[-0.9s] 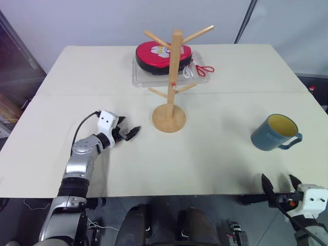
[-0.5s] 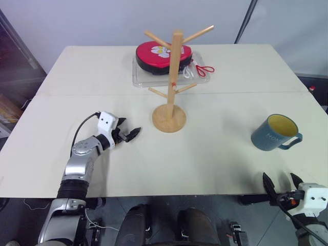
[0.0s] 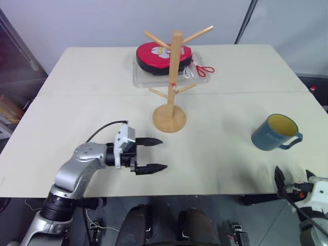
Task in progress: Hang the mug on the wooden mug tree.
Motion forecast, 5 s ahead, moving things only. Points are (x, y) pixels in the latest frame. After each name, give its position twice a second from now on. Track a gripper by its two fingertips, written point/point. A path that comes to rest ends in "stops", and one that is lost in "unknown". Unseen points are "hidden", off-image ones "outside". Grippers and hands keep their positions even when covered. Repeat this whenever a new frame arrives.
blue mug with yellow interior: (276, 133) (276, 133) (275, 132) (274, 132) (264, 132) (202, 125) (158, 113) (156, 108) (155, 103) (173, 103) (164, 103)
left gripper: (163, 142)/(168, 166) (180, 142)/(184, 170) (181, 139)/(185, 167) (181, 136)/(187, 165) (175, 135)/(181, 162) (150, 122)/(159, 143) (131, 108)/(143, 127) (128, 105)/(140, 125) (125, 103)/(137, 122) (121, 100)/(134, 118) (96, 105)/(115, 113)
right gripper: (277, 166)/(306, 170) (284, 148)/(313, 152) (283, 144)/(305, 145) (281, 140)/(297, 138) (277, 136)/(282, 134) (219, 115)/(223, 111) (172, 100)/(176, 96) (169, 96)/(173, 92) (165, 93)/(170, 89) (175, 91)/(193, 80) (215, 115)/(231, 108)

